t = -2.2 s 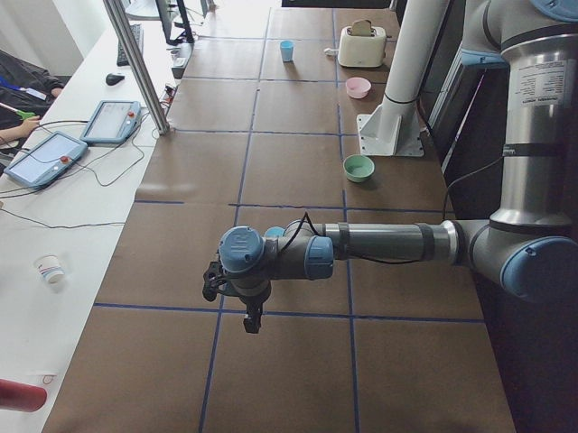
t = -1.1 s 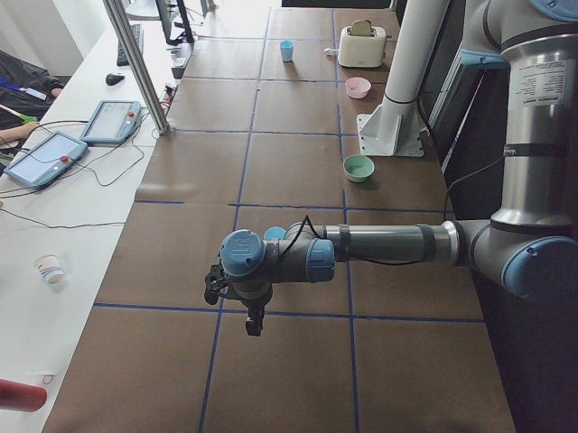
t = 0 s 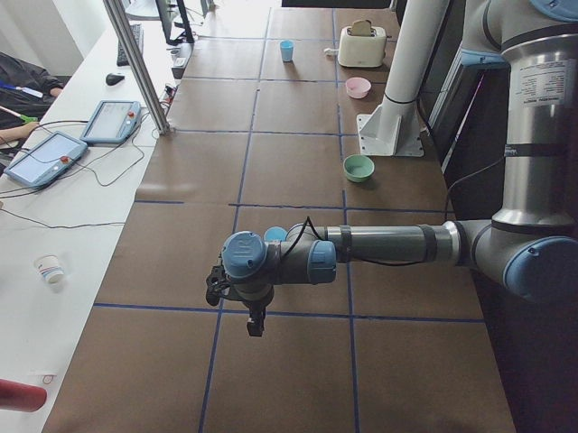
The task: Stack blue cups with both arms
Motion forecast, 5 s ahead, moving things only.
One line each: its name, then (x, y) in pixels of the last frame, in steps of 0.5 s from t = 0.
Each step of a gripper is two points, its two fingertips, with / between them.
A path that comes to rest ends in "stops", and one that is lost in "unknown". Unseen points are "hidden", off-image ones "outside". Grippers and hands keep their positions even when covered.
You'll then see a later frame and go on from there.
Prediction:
light blue cup: (275, 242) hidden hidden hidden (275, 242) (275, 242) hidden hidden hidden (278, 121) (284, 122)
robot's left gripper: (261, 328)/(266, 294) (256, 313)/(261, 280) (261, 279)/(261, 250) (276, 257)/(274, 232) (280, 257)/(278, 232) (277, 260)/(275, 236) (278, 256)/(277, 245) (277, 231)/(277, 230) (267, 166)/(267, 165) (283, 125)/(283, 125) (290, 127)/(290, 126)
robot's right gripper: (294, 8)/(296, 2) (294, 8)/(295, 2) (294, 7)/(295, 2) (294, 7)/(294, 2) (294, 7)/(295, 2) (294, 7)/(295, 2) (293, 7)/(294, 2) (292, 6)/(292, 1) (287, 5)/outside (282, 4)/outside (281, 5)/outside

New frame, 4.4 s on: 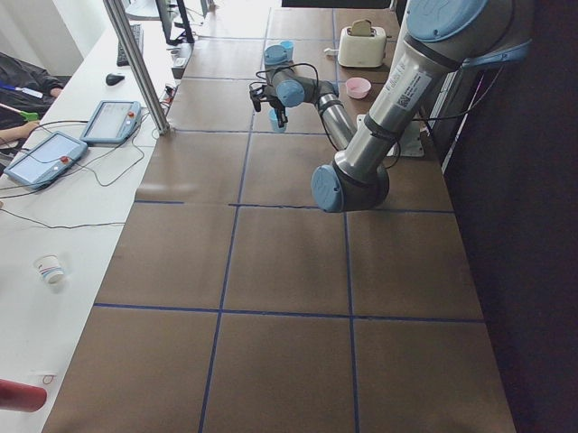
light blue cup: (277, 121) (283, 122) (288, 123) (289, 126) stops
robot's left gripper: (282, 127)/(282, 126) (290, 126)/(289, 126) (292, 128)/(292, 128) (297, 132)/(292, 119) (296, 128)/(291, 113) (295, 127)/(290, 112) (296, 133)/(292, 116) (294, 144)/(292, 127) stops
robot's right gripper: (282, 4)/outside (281, 5)/outside (281, 5)/outside (281, 5)/outside (282, 6)/(281, 0) (281, 8)/(281, 2) (283, 21)/(284, 16) (289, 40)/(289, 34) (290, 48)/(291, 41) (291, 52)/(291, 46) (288, 49)/(288, 49)

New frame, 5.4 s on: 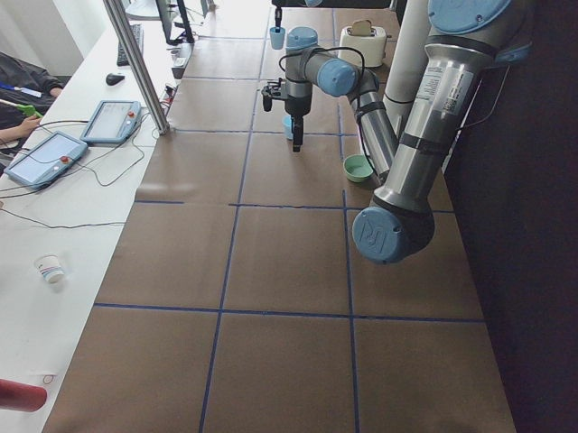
light blue cup: (277, 38) (273, 45) (281, 69) (291, 95) (291, 107) (291, 118) (291, 124) stops
robot's left gripper: (296, 151)/(295, 134) (291, 174)/(296, 156) (279, 203)/(288, 183) (278, 215)/(286, 194) (274, 233)/(282, 210) (270, 244)/(278, 221) (264, 254)/(273, 230) (259, 269)/(269, 243) (252, 298)/(262, 267) (255, 314)/(264, 282) (259, 320)/(268, 287)
robot's right gripper: (280, 38)/(280, 38) (276, 43)/(276, 43) (292, 79)/(292, 79) (294, 94)/(294, 94) (294, 102)/(294, 102) (294, 104)/(294, 103) (292, 105)/(295, 99) (288, 92)/(289, 83) (272, 56)/(271, 48) (272, 23)/(269, 17) (285, 13)/(286, 8)

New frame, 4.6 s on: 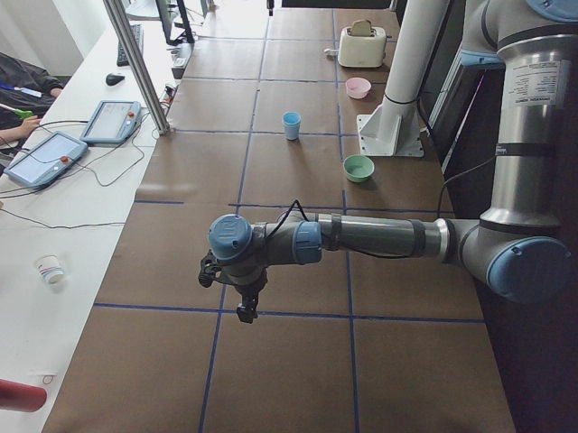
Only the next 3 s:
robot's left gripper: (255, 315)/(264, 283) (260, 321)/(269, 288) (265, 328)/(272, 295) (266, 335)/(273, 301) (263, 337)/(271, 303) stops
robot's right gripper: (274, 20)/(272, 14) (287, 13)/(288, 8) (293, 11)/(293, 7) stops

